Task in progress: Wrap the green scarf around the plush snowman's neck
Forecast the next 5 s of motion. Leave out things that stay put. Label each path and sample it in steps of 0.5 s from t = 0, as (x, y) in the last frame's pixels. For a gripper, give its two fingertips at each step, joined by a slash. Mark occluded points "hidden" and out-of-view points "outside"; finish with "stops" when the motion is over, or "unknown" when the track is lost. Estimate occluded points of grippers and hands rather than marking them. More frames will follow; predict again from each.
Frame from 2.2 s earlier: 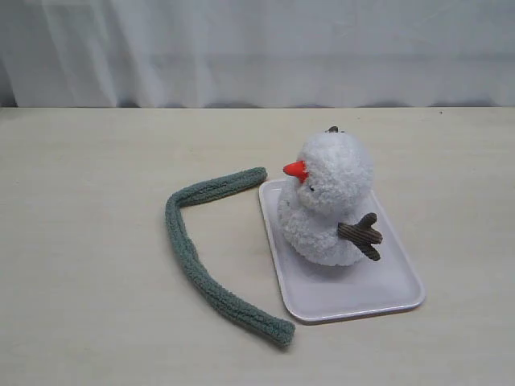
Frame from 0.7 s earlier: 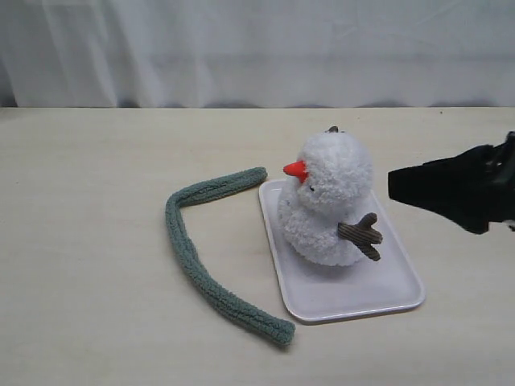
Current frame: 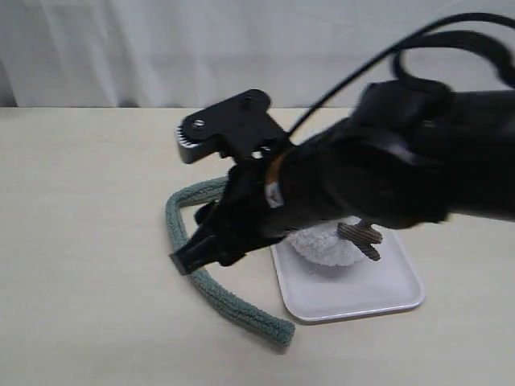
green scarf: (217, 254) (217, 254) (217, 254) (218, 254) (224, 255) (239, 240) (266, 177) (317, 173) (335, 186) (304, 180) (297, 180)
robot's right gripper: (203, 241)/(242, 214) (149, 258)/(192, 231) (155, 266)/(194, 240) (160, 257)/(196, 235) (178, 249)/(192, 240) (176, 221)/(179, 218) (268, 104)/(272, 101) (348, 118)/(352, 116) (372, 140)/(375, 138) (328, 128)/(332, 126) (308, 119)/(312, 118)

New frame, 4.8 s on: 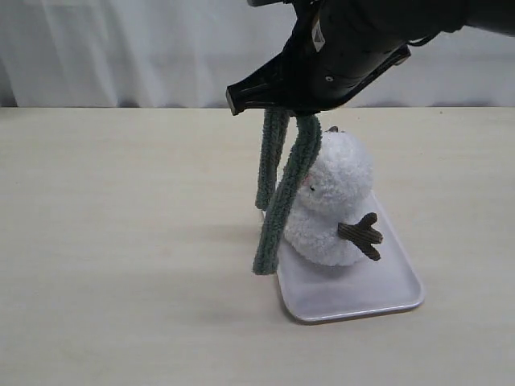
green scarf: (286, 177) (314, 186) (333, 195) (329, 200) (329, 202) (329, 203) (329, 203) (327, 205) (304, 215) (281, 219) (276, 210)
white plush snowman: (328, 201) (328, 201) (330, 201) (326, 202) (326, 202) (326, 202) (326, 202) (324, 203) (304, 212) (280, 221) (275, 218)
white rectangular tray: (340, 248) (340, 248) (340, 248) (340, 248) (340, 248) (340, 248) (340, 248) (340, 248) (314, 250) (276, 253) (269, 253)
robot's right gripper: (291, 109)/(295, 108) (327, 123)/(331, 121) (375, 154)/(379, 152) (364, 158)/(380, 154) (344, 134)/(393, 122) (314, 159)/(363, 139) (306, 171)/(358, 146) (312, 185)/(346, 165) (275, 221)/(275, 194) (279, 221)/(273, 193) (289, 218)/(290, 166)

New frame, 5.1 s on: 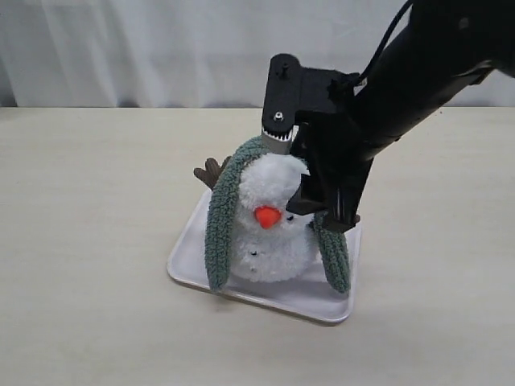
green scarf: (276, 207) (276, 207) (277, 209) (278, 212) (279, 214) (279, 212) (279, 215) (280, 230) stops
robot's right gripper: (291, 211)/(296, 158) (349, 140)/(353, 136) (297, 141)/(299, 140) (287, 150)/(289, 149) (284, 170)/(287, 169) (271, 144)/(284, 138) (228, 155)/(231, 154) (230, 184)/(232, 182) (262, 144)/(264, 142) (310, 116)/(313, 114) (398, 166)/(414, 156)

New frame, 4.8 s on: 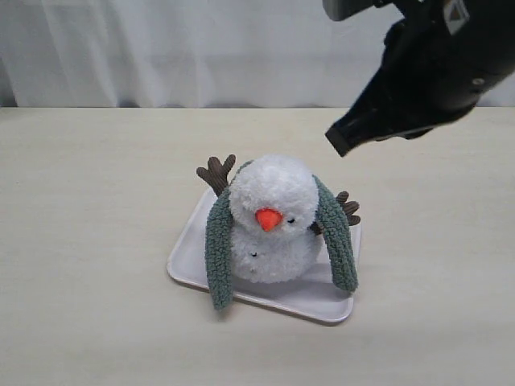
green scarf: (280, 226) (280, 226) (280, 226) (280, 226) (279, 226) (267, 232) (263, 235) (265, 236) stops
robot's right gripper: (372, 129)/(376, 127) (384, 256)/(432, 230) (323, 284)/(364, 261) (325, 252)/(364, 234) (337, 269)/(345, 265) (306, 296)/(308, 294) (291, 293)/(294, 292) (289, 320)/(320, 302) (325, 308)/(366, 286) (364, 264)/(402, 272) (347, 270)/(382, 277)

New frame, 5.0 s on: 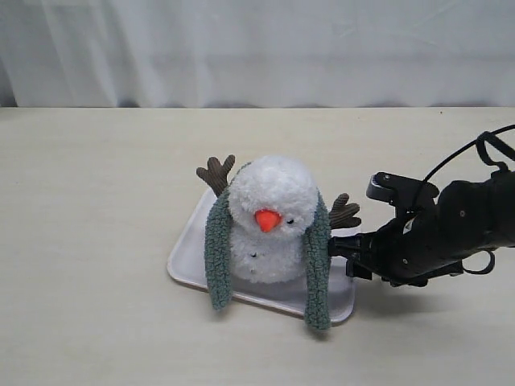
green scarf: (268, 238) (277, 241) (275, 220) (266, 209) (264, 207) (264, 207) (264, 207) (264, 207) (265, 208) (269, 209) (275, 209)
white plush snowman: (274, 220) (274, 225) (268, 202) (261, 192) (261, 191) (262, 191) (262, 191) (262, 191) (262, 192) stops
white rectangular tray: (269, 253) (271, 261) (272, 240) (262, 230) stops
robot's right gripper: (347, 270)/(382, 277) (356, 265)/(363, 266) (353, 229)/(358, 230) (343, 225)/(347, 226) (321, 224)/(352, 227) (316, 180)/(348, 177) (199, 283)/(237, 262) (211, 273)/(250, 255) (202, 284)/(233, 268) (247, 279)/(250, 277) (283, 280)/(285, 277)

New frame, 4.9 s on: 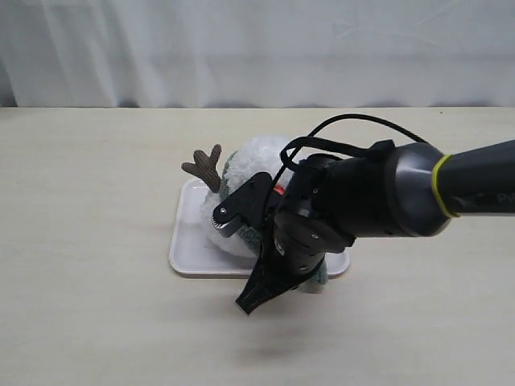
robot's right gripper: (281, 274)/(283, 271) (285, 284)/(288, 281) (257, 277)/(285, 257) (224, 194)/(231, 191) (233, 145)/(236, 143) (220, 153)/(223, 152) (222, 178)/(224, 177) (228, 164)/(231, 163) (269, 140)/(273, 138) (322, 245)/(373, 221) (292, 263)/(335, 246)

